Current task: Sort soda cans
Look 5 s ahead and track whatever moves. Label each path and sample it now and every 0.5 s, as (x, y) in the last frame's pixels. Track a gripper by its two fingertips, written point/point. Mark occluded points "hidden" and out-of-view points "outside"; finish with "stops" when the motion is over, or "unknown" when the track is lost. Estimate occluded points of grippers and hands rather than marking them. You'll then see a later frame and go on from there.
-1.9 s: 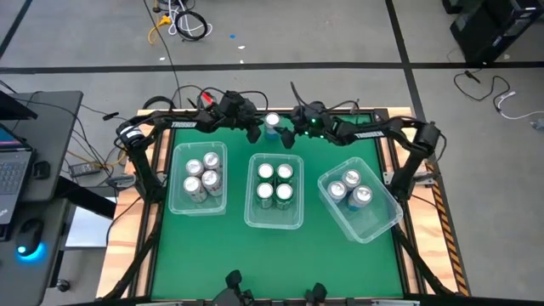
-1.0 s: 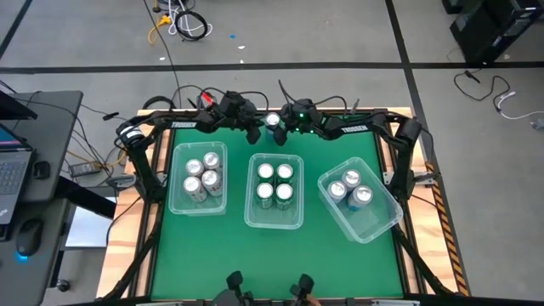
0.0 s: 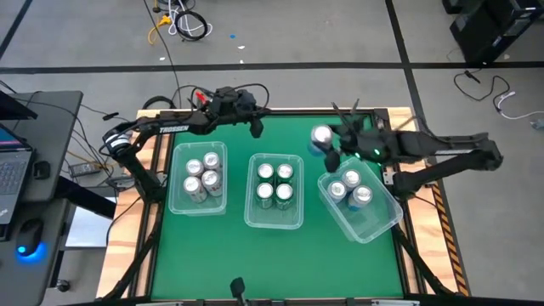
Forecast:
blue soda can: (320, 140) (342, 184) (347, 196) (342, 205) (342, 212) (345, 215) (345, 214) (343, 212) stops
robot's right gripper: (314, 141)/(323, 128) (337, 191)/(342, 175) (347, 196)/(355, 183) (336, 208)/(345, 196) (334, 214)/(346, 201) (337, 212)/(348, 198) (356, 220)/(358, 214) (357, 224)/(357, 224) (348, 216)/(348, 216) stops

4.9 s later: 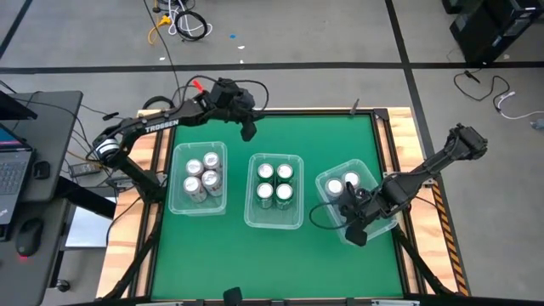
blue soda can: (342, 208) (340, 208) (339, 210) (339, 209) (334, 199) (330, 191) (330, 191) (329, 190) (322, 184) stops
blue soda can: (332, 190) (331, 188) (332, 188) (332, 188) (330, 179) (328, 171) (328, 171) (327, 170) (322, 163) stops
blue soda can: (348, 184) (348, 183) (347, 183) (347, 182) (346, 175) (346, 170) (346, 170) (345, 169) (340, 164) stops
blue soda can: (358, 201) hidden (356, 200) (356, 199) (352, 194) (348, 189) (348, 188) (348, 188) (341, 183) stops
clear plastic bin: (356, 201) (354, 200) (354, 200) (353, 200) (347, 191) (343, 184) (343, 184) (342, 184) (337, 177) stops
robot's left gripper: (264, 116)/(264, 116) (266, 127)/(266, 127) (266, 176)/(266, 176) (264, 210)/(264, 210) (271, 214)/(271, 214) (264, 202)/(264, 202) (241, 193)/(241, 193) (254, 191)/(254, 191) (247, 180)/(247, 180) (200, 167)/(200, 167) (220, 170)/(220, 170)
robot's right gripper: (347, 224)/(347, 224) (339, 214)/(339, 214) (347, 222)/(347, 222) (358, 247)/(358, 247) (340, 231)/(340, 231) (343, 217)/(343, 217) (376, 201)/(376, 201) (371, 200)/(371, 200) (364, 195)/(364, 195) (361, 194)/(361, 194) (359, 196)/(359, 196)

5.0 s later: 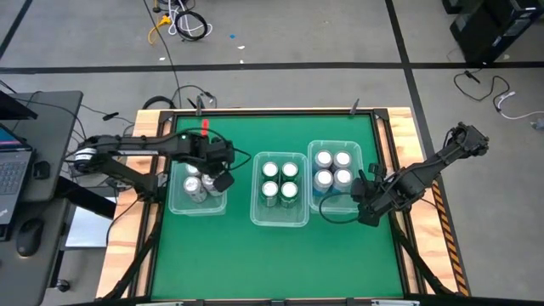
silver soda can: (196, 172) (206, 170) (212, 169) hidden hidden hidden (218, 177) stops
silver soda can: (196, 190) (205, 188) (210, 187) (210, 187) (214, 190) (218, 193) stops
silver soda can: (212, 184) (222, 183) (228, 183) (228, 183) hidden hidden hidden hidden (235, 189) stops
clear plastic bin: (198, 178) (208, 177) (213, 177) (213, 177) (218, 178) (221, 181) stops
robot's left gripper: (220, 170)/(220, 170) (236, 170)/(236, 170) (245, 171)/(245, 171) (229, 192)/(229, 192) (242, 200)/(242, 200) (247, 207)/(247, 207) (242, 213)/(242, 213) (245, 214)/(245, 214) (258, 214)/(258, 214) (241, 182)/(241, 182) (223, 164)/(223, 164)
robot's right gripper: (359, 196)/(359, 196) (359, 195)/(359, 195) (358, 194)/(358, 194) (357, 194)/(357, 194) (354, 196)/(354, 196) (334, 205)/(334, 205) (307, 229)/(307, 229) (303, 214)/(303, 214) (314, 205)/(314, 205) (326, 181)/(326, 181) (341, 166)/(341, 166)

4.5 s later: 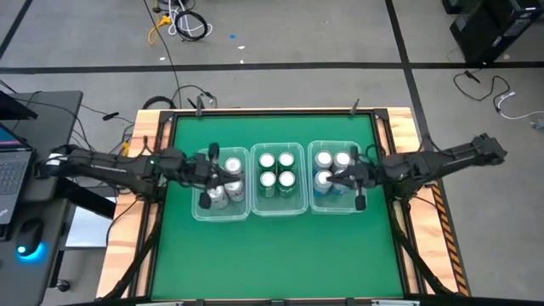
robot's left gripper: (241, 182)/(241, 182) (223, 164)/(223, 164) (209, 159)/(209, 159) (204, 156)/(204, 156) (208, 155)/(208, 155) stops
robot's right gripper: (326, 181)/(326, 181) (341, 166)/(341, 166) (345, 164)/(345, 164) (343, 166)/(343, 166) (341, 164)/(341, 164) stops

